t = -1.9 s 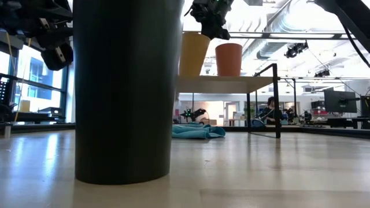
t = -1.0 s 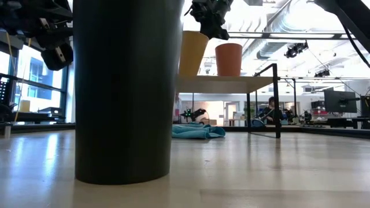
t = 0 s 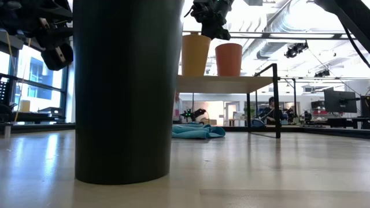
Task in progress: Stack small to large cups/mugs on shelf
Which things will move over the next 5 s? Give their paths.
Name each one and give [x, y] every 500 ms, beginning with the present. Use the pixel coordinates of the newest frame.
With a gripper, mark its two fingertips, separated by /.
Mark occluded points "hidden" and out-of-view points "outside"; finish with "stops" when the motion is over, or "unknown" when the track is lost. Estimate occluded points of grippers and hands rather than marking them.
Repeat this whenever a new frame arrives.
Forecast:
robot's right gripper: [201, 44]/[202, 45] [198, 48]/[199, 49] [198, 51]/[198, 52] [197, 51]/[197, 52] [193, 50]/[194, 51] [193, 50]/[194, 51] [192, 50]/[193, 51] [191, 50]/[192, 50] [191, 49]/[192, 51] stops

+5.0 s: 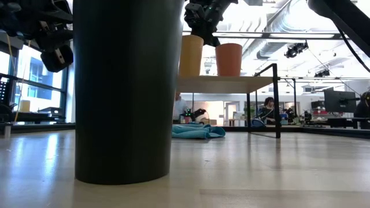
robot's left gripper: [82, 37]/[78, 27] [82, 37]/[78, 27] [83, 24]/[79, 13] outside outside outside outside [117, 14]/outside [123, 17]/outside [124, 41]/[123, 24] [135, 42]/[136, 25]
robot's right gripper: [189, 48]/[191, 50] [191, 45]/[193, 48] [200, 18]/[201, 21] outside outside outside outside outside outside outside outside

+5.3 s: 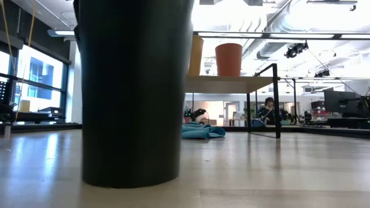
black cup: [134, 87] [131, 88] [118, 77] [120, 61] [136, 47] [148, 36] [149, 36] [148, 42] [148, 48] [149, 52] [151, 53]
robot's left gripper: [143, 45]/[145, 28] [144, 52]/[145, 38] [145, 55]/[145, 55] [137, 54]/[137, 54] [151, 39]/[151, 39] [153, 29]/[153, 29] [148, 29]/[148, 29] [145, 34]/[145, 34] [144, 37]/[144, 37] [148, 45]/[148, 45] [148, 45]/[148, 45]

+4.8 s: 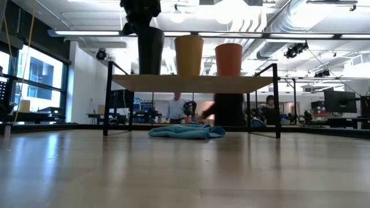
robot's left gripper: [148, 45]/[148, 45] [149, 48]/[149, 48] [150, 50]/[150, 50] [150, 51]/[150, 51] [149, 52]/[150, 51] [148, 52]/[149, 51] [148, 52]/[149, 51] [148, 48]/[150, 47] [141, 25]/[142, 24] outside outside

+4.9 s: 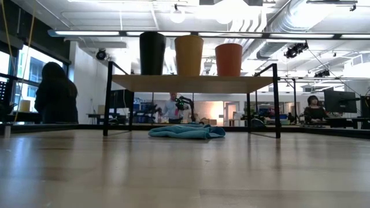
robot's left gripper: outside outside outside outside outside outside outside outside outside [91, 24]/[88, 19] [85, 41]/[81, 37]

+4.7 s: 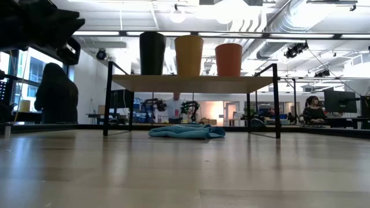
robot's left gripper: [84, 23]/[80, 18] [87, 43]/[83, 39] stops
robot's right gripper: outside outside outside outside outside outside outside outside outside [289, 37]/[289, 37] [290, 56]/[290, 56]

